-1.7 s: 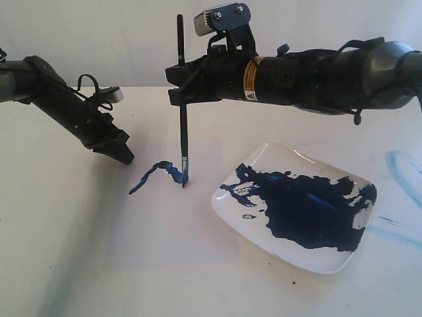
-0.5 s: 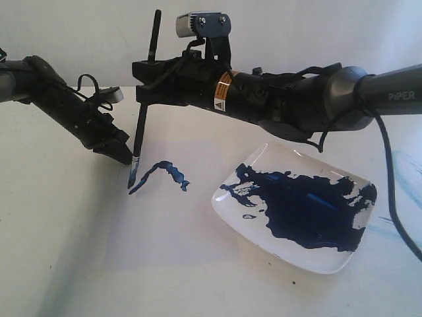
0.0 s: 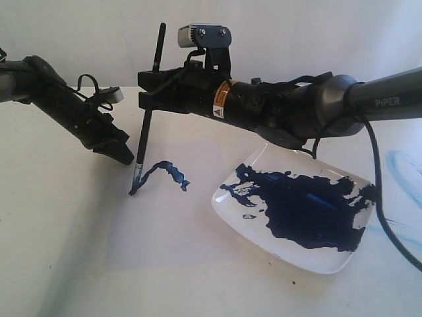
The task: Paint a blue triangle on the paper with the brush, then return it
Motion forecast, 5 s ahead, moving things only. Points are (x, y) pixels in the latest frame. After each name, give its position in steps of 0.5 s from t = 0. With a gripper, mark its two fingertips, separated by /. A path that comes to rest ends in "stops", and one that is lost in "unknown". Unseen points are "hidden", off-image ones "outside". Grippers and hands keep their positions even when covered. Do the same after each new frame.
black paintbrush: (149, 108) (154, 112) (158, 111) (164, 109) (167, 108) (178, 106) (183, 102) (184, 96) (190, 71) (248, 60) (322, 92)
robot's left gripper: (143, 131)/(144, 131) (143, 131)/(144, 131) (143, 131)/(144, 131) (143, 131)/(144, 131) (143, 131)/(144, 131) (143, 131)/(144, 131) (143, 131)/(144, 131) (143, 131)/(144, 131) (143, 131)/(144, 131) (122, 76)/(123, 76) (22, 10)/(24, 10)
robot's right gripper: (139, 77)/(145, 76) (146, 84)/(151, 82) (149, 83)/(154, 82) (154, 81)/(160, 80) (157, 82)/(163, 81) (167, 78)/(173, 77) (170, 75)/(176, 74) (172, 70)/(178, 68) (173, 39)/(180, 37) (229, 1)/(237, 0) (364, 8)/(371, 11)

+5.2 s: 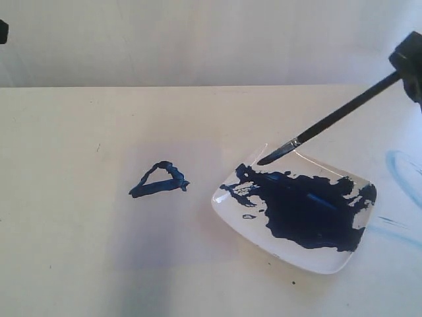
black paintbrush: (347, 109) (367, 161) (359, 176) (355, 182) (353, 190) (353, 194) (353, 197) (354, 206) (355, 213) (354, 211) (353, 210)
robot's right gripper: (398, 50)/(404, 55) outside (414, 157)/(416, 164) (411, 165)/(412, 173) (406, 180)/(407, 187) (405, 186)/(406, 193) (405, 186)/(407, 193) (402, 199)/(403, 207) (402, 201)/(403, 208) (402, 199)/(403, 208) (400, 193)/(403, 213)

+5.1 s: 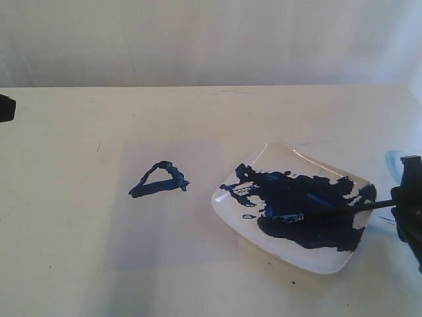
robot's right gripper: (399, 192)/(403, 214) (400, 158)/(404, 178) outside outside stops

